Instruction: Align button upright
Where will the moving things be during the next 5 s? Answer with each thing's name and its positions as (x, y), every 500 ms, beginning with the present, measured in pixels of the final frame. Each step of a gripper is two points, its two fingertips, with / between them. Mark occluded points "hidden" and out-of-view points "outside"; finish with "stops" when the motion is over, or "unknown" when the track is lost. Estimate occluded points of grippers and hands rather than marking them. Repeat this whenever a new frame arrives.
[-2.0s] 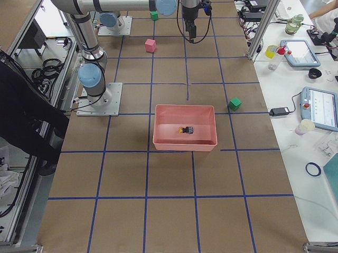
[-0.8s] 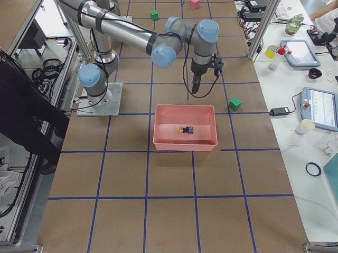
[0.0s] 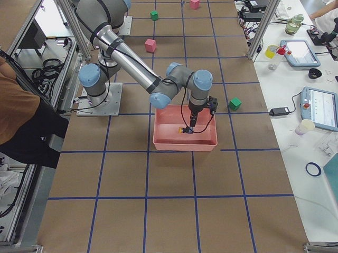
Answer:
yellow-capped black push button: (186, 130) (186, 130) (186, 130) (186, 130) (186, 130) (186, 130) (186, 130) (187, 127) (189, 122) (197, 95) (202, 72)
robot's right gripper: (194, 113)/(191, 126) (191, 117)/(189, 130) (190, 120)/(188, 133) (191, 123)/(190, 136) (189, 122)/(189, 135) (188, 122)/(189, 135) (188, 122)/(189, 135) (188, 126)/(189, 133) (192, 122)/(193, 128) (204, 104)/(205, 110) (205, 64)/(206, 69)

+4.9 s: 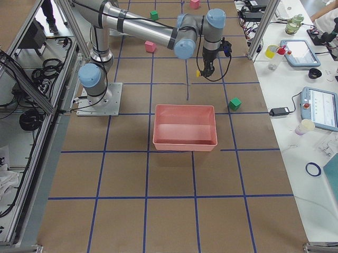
yellow-capped black push button: (203, 73) (196, 65) (188, 57) (182, 52) stops
robot's left gripper: outside outside outside outside outside outside outside outside (183, 4)/(185, 10) (186, 18)/(188, 24) (185, 27)/(187, 34)
robot's right gripper: (206, 72)/(207, 77) (197, 45)/(197, 49) (188, 47)/(189, 51) (184, 50)/(185, 54) (183, 50)/(184, 54) (184, 44)/(186, 52) (191, 38)/(193, 48) (187, 32)/(189, 42) stops

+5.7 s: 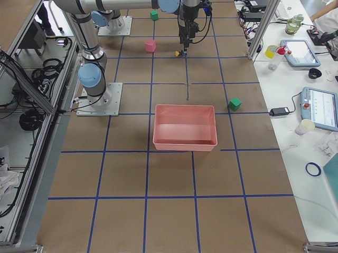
yellow-capped black push button: (181, 53) (180, 54) (179, 54) (178, 54) (181, 50) (185, 46) (184, 47) (184, 49) (184, 51) stops
robot's left gripper: (182, 44)/(186, 51) (179, 49)/(183, 56) (176, 55)/(178, 58) (175, 56)/(178, 58) (180, 53)/(184, 54) (182, 47)/(187, 47) (180, 48)/(185, 48) (182, 49)/(187, 49) stops

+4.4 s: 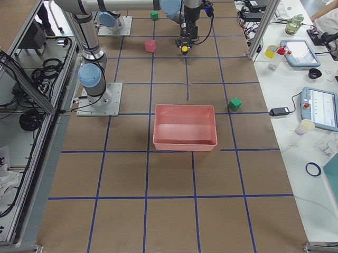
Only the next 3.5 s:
robot's left gripper: (183, 51)/(188, 51) (183, 51)/(188, 51) (182, 51)/(188, 52) (182, 49)/(190, 50) (187, 40)/(198, 40) (192, 22)/(203, 23) outside/(196, 1) outside

